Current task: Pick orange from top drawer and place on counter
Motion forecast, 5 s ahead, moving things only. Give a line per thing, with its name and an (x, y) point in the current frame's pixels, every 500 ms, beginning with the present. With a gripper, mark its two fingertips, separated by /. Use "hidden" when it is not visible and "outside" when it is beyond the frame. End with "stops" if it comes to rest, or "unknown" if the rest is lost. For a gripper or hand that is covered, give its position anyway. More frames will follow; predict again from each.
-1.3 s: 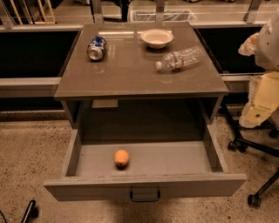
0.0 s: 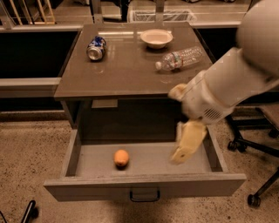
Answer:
orange: (122, 158) (122, 158) (122, 158) (122, 158) (122, 158) (122, 158) (122, 158) (122, 158) (120, 154) (114, 149) (105, 139)
robot gripper: (170, 95)/(173, 162) (157, 99)/(160, 167) (141, 99)/(147, 160) (133, 101)/(143, 155) (132, 105)/(141, 155) (129, 117)/(134, 159) (127, 128)/(128, 162) (123, 135)/(122, 167) (115, 141)/(115, 164) (106, 143)/(107, 158) (94, 135)/(97, 150)

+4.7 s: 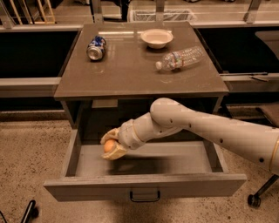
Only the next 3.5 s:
orange: (111, 147) (103, 131) (106, 108) (110, 90) (112, 84) (109, 82) (107, 80) (106, 78)
robot gripper: (102, 142)/(103, 157) (92, 127)/(95, 142) (95, 103)/(97, 118) (101, 85)/(100, 99) (104, 79)/(101, 91) (109, 72)/(99, 94) (114, 65)/(97, 96) (117, 61)/(95, 98)

